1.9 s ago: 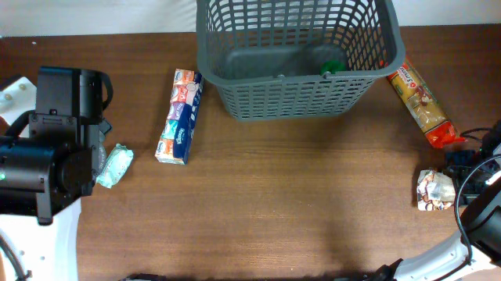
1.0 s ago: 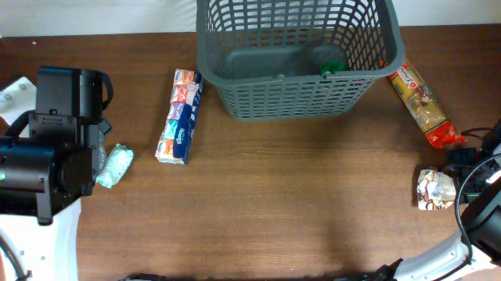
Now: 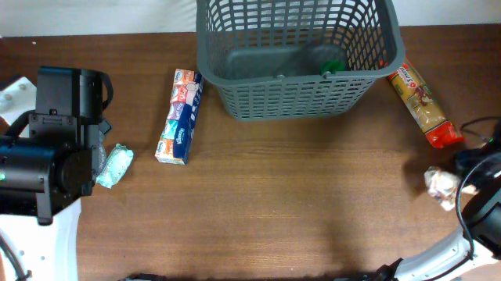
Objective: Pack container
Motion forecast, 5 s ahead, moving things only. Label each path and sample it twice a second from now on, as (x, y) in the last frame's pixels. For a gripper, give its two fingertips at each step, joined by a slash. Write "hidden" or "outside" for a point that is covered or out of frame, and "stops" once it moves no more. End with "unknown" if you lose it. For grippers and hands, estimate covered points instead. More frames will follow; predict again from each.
tan patterned snack bag: (454, 187) hidden (427, 3) (366, 22) (331, 38) (331, 50) (326, 60) (327, 62) (320, 56) (303, 59) (296, 64)
robot's right gripper: (459, 185)/(459, 185) outside outside outside (334, 37)/(334, 37) (336, 50)/(339, 51) (330, 54)/(343, 56) (325, 35)/(357, 41) outside (447, 9)/outside (449, 56)/(499, 54)

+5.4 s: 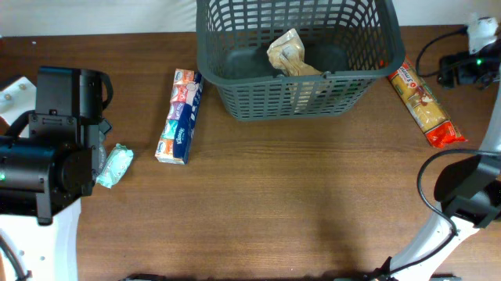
red and yellow spaghetti packet: (423, 103) (423, 103) (423, 103) (423, 103) (423, 103) (423, 103) (424, 98) (445, 71) (450, 21) (388, 3) (342, 16)
robot's right gripper: (441, 81)/(484, 74) (428, 94)/(466, 84) (422, 105)/(456, 94) (417, 108)/(450, 97) (412, 111)/(444, 101) (408, 115)/(439, 106) (426, 103)/(428, 103) (443, 79)/(445, 79) outside outside (337, 4)/(339, 4)

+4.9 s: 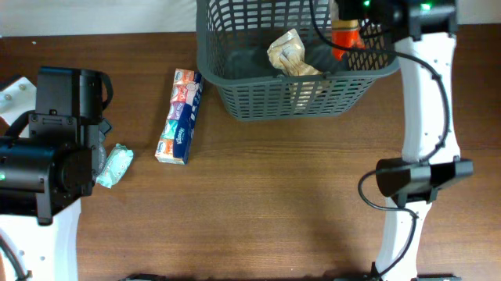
red and yellow spaghetti packet: (344, 14) (333, 31) (312, 49) (304, 56) stops
robot's left gripper: (23, 161)/(74, 121) (23, 161)/(74, 121) (23, 161)/(74, 121) (23, 161)/(74, 121) (23, 161)/(74, 121) (36, 159)/(85, 119) (76, 147)/(128, 119) (104, 126)/(155, 116) (113, 87)/(161, 84) (149, 101)/(186, 102) (157, 112)/(192, 111)
robot's right gripper: outside (329, 32)/(332, 32) (315, 36)/(344, 34) outside outside outside (499, 101)/outside (489, 113)/outside stops

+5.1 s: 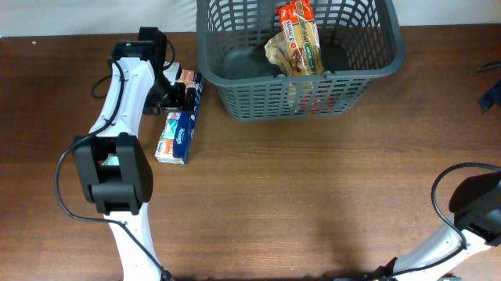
Kleenex tissue multipack: (179, 116) (179, 116) (179, 116) (181, 116) (183, 84) (184, 26) (254, 11) (263, 31) (262, 52) (262, 54) (261, 56)
robot's left gripper: (158, 113)/(193, 113) (166, 116)/(199, 118) (168, 114)/(201, 117) (176, 120)/(194, 122) (163, 98)/(171, 97) outside outside (252, 6)/(262, 6) (256, 29)/(265, 30) (251, 31)/(272, 33) (235, 28)/(269, 31)

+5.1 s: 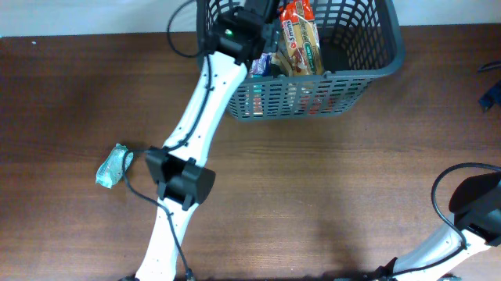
robot's left gripper: (227, 26)/(265, 29) outside (78, 62)/(122, 29) (77, 108)/(77, 60) (128, 162)/(113, 133) (118, 183)/(98, 161) (103, 168)/(86, 139) (120, 165)/(99, 139) (124, 172)/(102, 147) (125, 173)/(104, 149) (129, 177)/(108, 154)

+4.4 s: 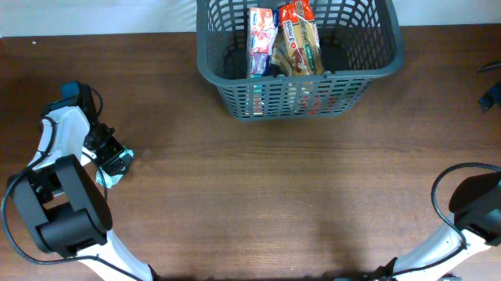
small teal packet: (114, 165) (114, 165) (114, 165) (115, 163) (117, 150) hidden hidden hidden (266, 36) (256, 64) (243, 79)
robot's left gripper: (124, 171)/(102, 147) (129, 177)/(108, 154) (130, 178)/(109, 156) (123, 170)/(116, 163) (124, 159)/(123, 158) (97, 55)/(98, 53) outside outside (260, 24)/(264, 24) (243, 38)/(279, 31) (231, 3)/outside

